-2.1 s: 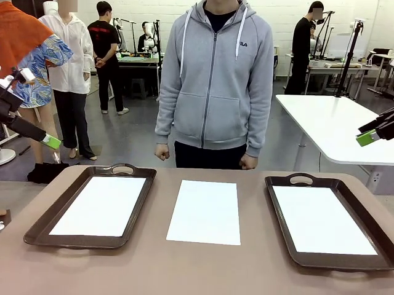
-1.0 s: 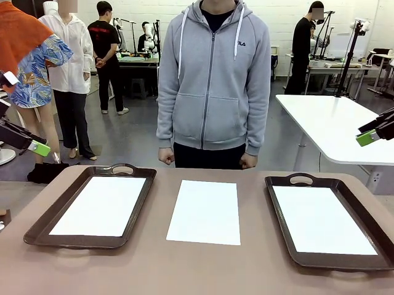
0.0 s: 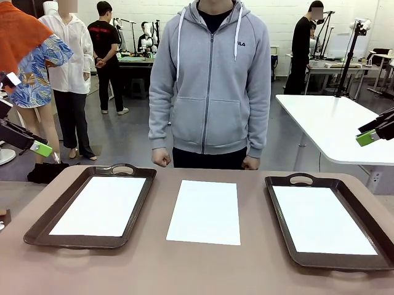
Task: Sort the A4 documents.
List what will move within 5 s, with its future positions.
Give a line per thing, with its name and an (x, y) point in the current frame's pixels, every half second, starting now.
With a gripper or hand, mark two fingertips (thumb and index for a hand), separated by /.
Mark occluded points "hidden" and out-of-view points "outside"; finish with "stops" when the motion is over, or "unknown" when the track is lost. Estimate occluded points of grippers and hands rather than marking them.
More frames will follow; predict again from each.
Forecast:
white A4 sheet: (206, 212) (206, 212) (206, 212) (205, 211) (203, 210) (208, 184) (221, 141) (225, 130) (220, 126) (211, 121) (208, 117)
hand on the left: (169, 163)/(164, 165) (183, 177)/(171, 181) (191, 187)/(177, 189) (186, 187)/(176, 186) (179, 182)/(173, 184) (176, 160)/(174, 167) (184, 134)/(182, 138) (190, 126)/(187, 130) (188, 119)/(183, 124) (183, 114)/(178, 117) (183, 110)/(178, 113)
hand on the right: (243, 166)/(246, 168) (241, 166)/(244, 170) (238, 167)/(241, 175) (236, 169)/(240, 179) (236, 168)/(240, 179) (242, 153)/(242, 167) (248, 131)/(248, 144) (244, 129)/(253, 134) (237, 127)/(244, 134) (232, 123)/(238, 130) (231, 120)/(230, 124)

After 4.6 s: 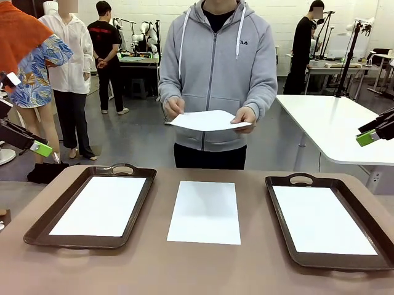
white A4 sheet: (209, 120) (207, 116) (208, 112) (213, 108) (217, 105) (218, 104) (215, 106) (213, 109) stops
hand on the left: (182, 113)/(177, 116) (184, 109)/(178, 113) (176, 113)/(168, 117) (155, 127)/(143, 133) (135, 141)/(118, 150) (124, 149)/(106, 158) (121, 151)/(103, 161) (118, 155)/(102, 165) (117, 155)/(100, 165) stops
hand on the right: (231, 122)/(236, 129) (231, 119)/(229, 123) (234, 115)/(226, 119) (239, 112)/(230, 116) (245, 109)/(235, 114) (245, 109)/(237, 114) (240, 111)/(238, 116) (237, 114)/(240, 121) stops
robot's left gripper: (49, 153)/(46, 146) (49, 153)/(46, 146) (49, 153)/(46, 146) (49, 153)/(46, 146) (49, 153)/(46, 146) (49, 153)/(46, 146) (49, 153)/(46, 146) (49, 153)/(46, 146) (49, 153)/(46, 145) (62, 135)/(56, 129) (110, 110)/(102, 119)

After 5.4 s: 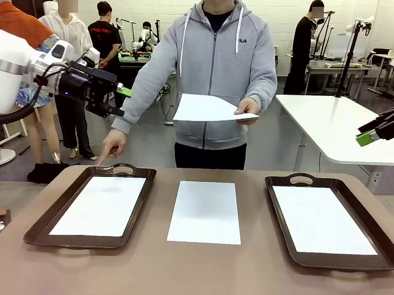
white A4 sheet: (211, 109) (210, 108) (210, 108) (210, 108) (209, 109) (210, 111) (210, 112) (211, 112) (212, 114) (212, 118) (207, 122)
hand on the right: (235, 113)/(238, 121) (234, 112)/(238, 120) (234, 112)/(237, 120) (234, 112)/(237, 120) (234, 113)/(237, 121) (234, 114)/(239, 122) (233, 115)/(241, 122) (233, 114)/(242, 121) (235, 115)/(244, 121) (238, 119)/(245, 126) (242, 134)/(244, 139)
robot's left gripper: (132, 95)/(125, 114) (161, 97)/(152, 118) (181, 101)/(172, 123) (188, 90)/(183, 116) (190, 90)/(186, 117) (194, 94)/(192, 113) (195, 101)/(195, 106) (195, 106)/(195, 106) stops

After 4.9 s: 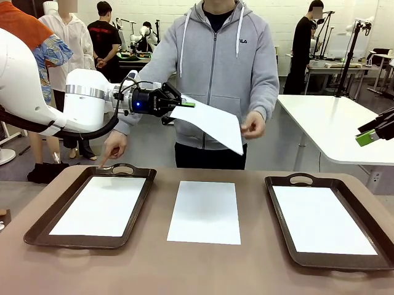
white A4 sheet: (211, 122) (198, 119) (191, 112) (156, 134) (136, 153) (125, 168) (114, 184) (113, 187) (111, 189) (110, 195) (106, 199)
hand on the right: (242, 128)/(244, 134) (244, 146)/(247, 150) (247, 157)/(251, 161) (244, 160)/(248, 163) stops
robot's left gripper: (194, 106)/(194, 106) (194, 106)/(194, 106) (183, 95)/(183, 96) (152, 115)/(152, 115) (122, 134)/(122, 134) (116, 155)/(116, 155) (112, 164)/(112, 164) (109, 170)/(109, 170) (104, 173)/(104, 173) (99, 181)/(99, 182) (94, 186)/(94, 186)

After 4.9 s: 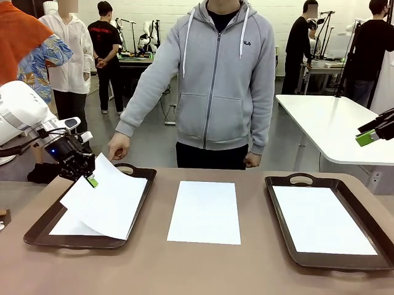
white A4 sheet: (106, 199) (105, 201) (104, 203) (103, 205) (101, 207) stops
robot's left gripper: (95, 186)/(95, 186) (94, 189)/(92, 190) (93, 189)/(86, 193) (97, 185)/(79, 193) (94, 184)/(73, 192) (93, 182)/(69, 190) (93, 181)/(69, 190) (93, 181)/(69, 190) (93, 181)/(69, 190) (93, 175)/(70, 182) (62, 139)/(40, 144)

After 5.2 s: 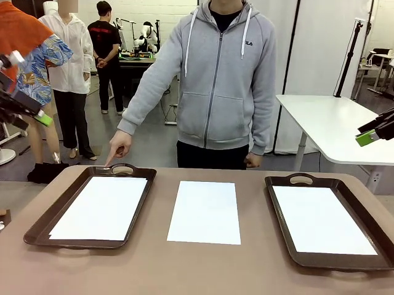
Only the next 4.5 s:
white A4 sheet: (205, 213) (205, 213) (205, 213) (205, 213) (205, 213) (205, 213) (206, 212) (209, 208) (204, 191) (201, 175)
hand on the left: (121, 155)/(105, 167) (121, 155)/(105, 166) (121, 155)/(105, 166) (122, 154)/(107, 164) (127, 149)/(118, 153) (160, 165)/(148, 167) (190, 181)/(177, 183) (185, 175)/(178, 178) (181, 159)/(176, 162) (180, 146)/(176, 149)
hand on the right: (244, 162)/(248, 165) (244, 161)/(248, 165) (244, 161)/(248, 165) (244, 161)/(248, 165) (243, 162)/(247, 166) (238, 164)/(242, 171) (234, 167)/(237, 177) (233, 171)/(236, 181) (226, 172)/(233, 182) (223, 161)/(232, 168)
robot's left gripper: (49, 122)/(29, 126) (61, 113)/(50, 113) (68, 122)/(61, 121) (65, 122)/(58, 121) stops

